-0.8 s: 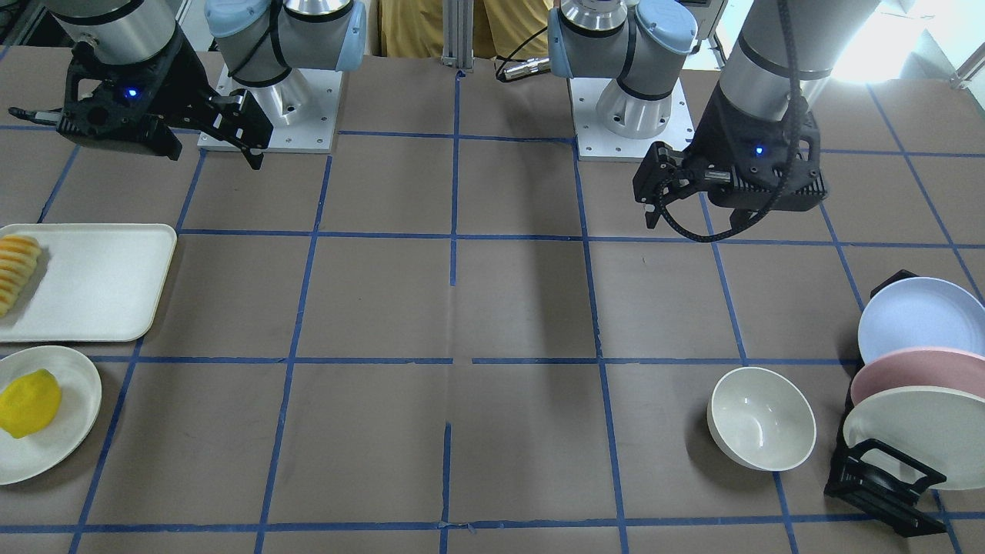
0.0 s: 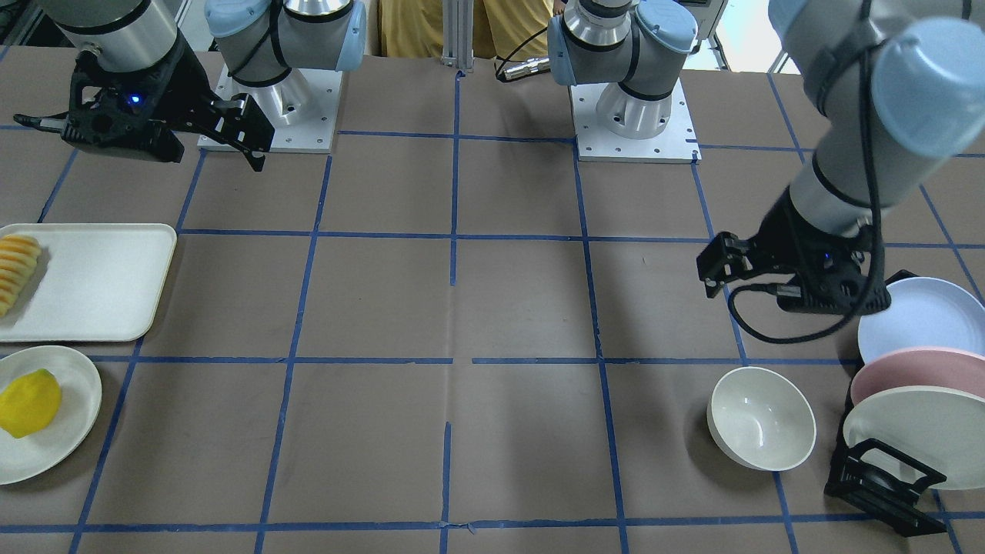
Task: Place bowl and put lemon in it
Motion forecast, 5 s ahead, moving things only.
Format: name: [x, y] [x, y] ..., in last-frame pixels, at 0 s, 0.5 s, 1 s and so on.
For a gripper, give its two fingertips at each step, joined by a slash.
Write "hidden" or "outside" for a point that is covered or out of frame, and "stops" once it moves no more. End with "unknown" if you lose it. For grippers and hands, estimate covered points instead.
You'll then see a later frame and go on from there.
white bowl: [762, 419] [762, 419] [761, 419] [756, 419] [748, 419] [711, 414] [617, 393] [523, 372] [455, 357] stops
yellow lemon: [28, 403] [28, 403] [28, 403] [28, 403] [28, 403] [34, 398] [54, 381] [73, 363] [122, 351] [247, 349] [372, 348]
robot's left gripper: [784, 292]/[711, 290] [835, 389]/[772, 385] [817, 420]/[758, 416] [811, 426]/[756, 422] [792, 427]/[775, 426] [779, 424]/[779, 424] [661, 411]/[661, 411] [511, 367]/[511, 367] [500, 368]/[498, 368] [556, 362]/[506, 357] [701, 299]/[630, 289]
robot's right gripper: [259, 167]/[185, 159] [201, 229]/[129, 217] [94, 326]/[23, 315] [48, 374]/outside [45, 400]/outside [51, 411]/outside [40, 413]/outside [41, 388]/outside [140, 359]/[98, 355] [305, 336]/[263, 334] [418, 335]/[378, 335]

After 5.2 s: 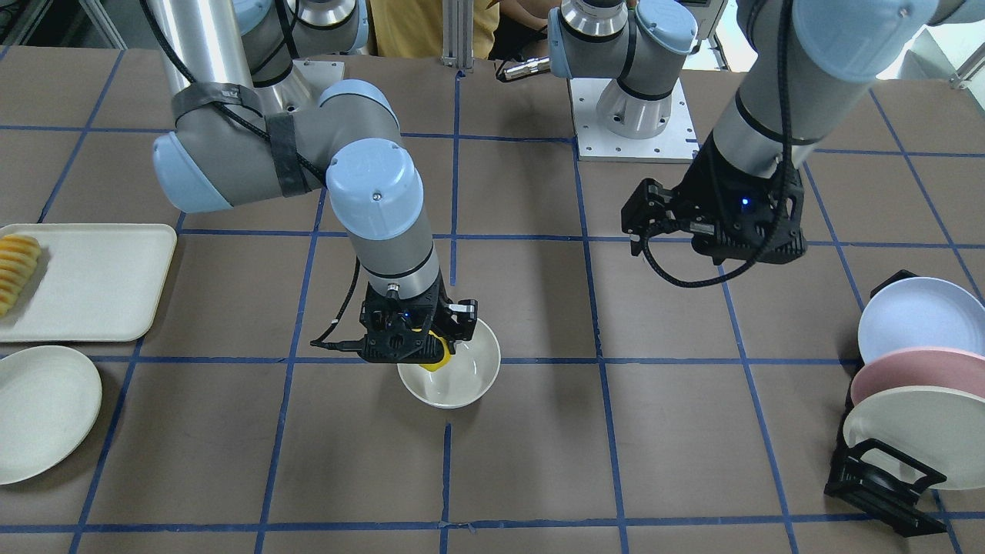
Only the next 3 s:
yellow lemon: [433, 348] [438, 355] [444, 362] [449, 369] stops
robot's left gripper: [710, 263]/[636, 255] [686, 249]/[610, 241] [712, 242]/[635, 236] [719, 237]/[642, 231] stops
robot's right gripper: [448, 346]/[410, 346] [460, 356]/[424, 355] [462, 359]/[427, 358] [466, 360]/[432, 359] [475, 361]/[419, 359] [441, 324]/[377, 320] [338, 252]/[266, 245]

